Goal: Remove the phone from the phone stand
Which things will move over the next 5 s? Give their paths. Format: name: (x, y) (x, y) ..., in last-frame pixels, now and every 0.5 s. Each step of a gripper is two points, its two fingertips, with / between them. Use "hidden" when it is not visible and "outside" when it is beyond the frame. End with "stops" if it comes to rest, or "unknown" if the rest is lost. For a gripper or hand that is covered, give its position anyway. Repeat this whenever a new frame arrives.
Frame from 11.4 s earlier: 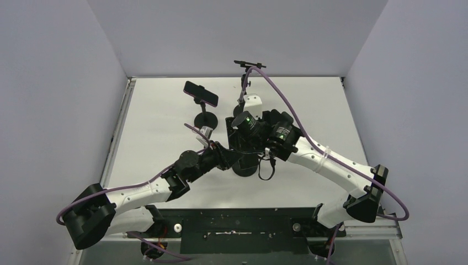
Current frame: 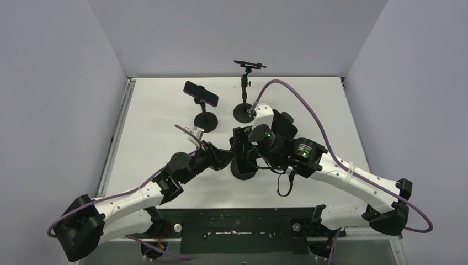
robot's left gripper: (234, 152)/(237, 153) (231, 150)/(239, 153) (204, 153)/(213, 155) (193, 160)/(205, 158) (196, 162)/(208, 160) (198, 161)/(210, 159) (205, 161)/(215, 161) (216, 152)/(226, 155) (233, 147)/(240, 151) (238, 148)/(240, 149) (233, 148)/(234, 149)

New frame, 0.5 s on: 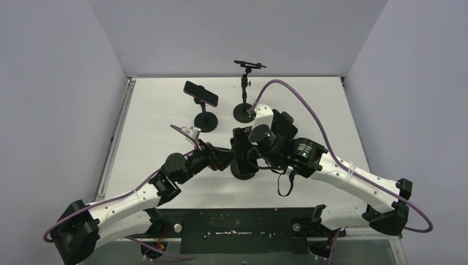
robot's left gripper: (231, 150)/(239, 153) (204, 153)/(214, 155) (193, 160)/(205, 158) (196, 162)/(208, 160) (198, 161)/(209, 159) (204, 161)/(215, 161) (216, 153)/(226, 155) (232, 147)/(240, 151) (238, 148)/(240, 149) (233, 148)/(234, 149) (233, 147)/(234, 148)

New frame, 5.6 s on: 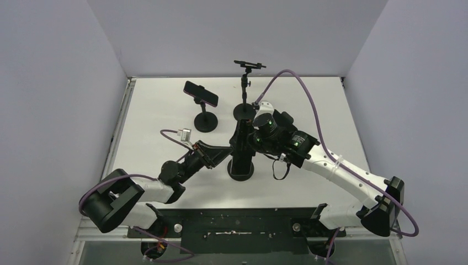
black phone: (241, 154) (242, 153) (242, 153) (242, 153) (238, 154) (236, 156) (236, 157) (230, 156) (226, 153) stops
black phone stand with round base: (241, 165) (241, 165) (242, 165) (242, 165) (239, 166) (237, 166) (239, 167) (235, 170) (225, 167) stops
robot's left gripper: (232, 148)/(232, 148) (231, 141)/(235, 147) (232, 151)/(237, 156) (237, 148)/(240, 151) (235, 149)/(235, 150) (230, 150)/(230, 150) (229, 149)/(229, 149) (229, 151)/(229, 151) (219, 147)/(220, 147) (215, 148)/(216, 148) (210, 149)/(216, 151)
robot's right gripper: (232, 142)/(248, 142) (234, 142)/(251, 141) (233, 142)/(250, 140) (232, 143)/(249, 140) (230, 144)/(247, 141) (227, 144)/(242, 142) (232, 143)/(240, 143) (236, 144)/(246, 144) (232, 157)/(250, 150) (228, 170)/(248, 160) (224, 170)/(245, 160)

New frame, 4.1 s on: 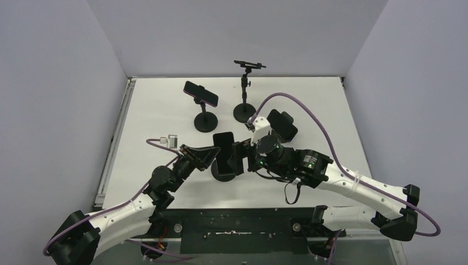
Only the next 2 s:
robot's left gripper: (218, 147)/(219, 147) (214, 148)/(216, 149) (210, 149)/(216, 150) (206, 135)/(215, 136) (199, 139)/(209, 138)
robot's right gripper: (230, 161)/(248, 153) (227, 171)/(247, 161) (224, 170)/(245, 160) (217, 168)/(239, 157) (216, 170)/(238, 160)

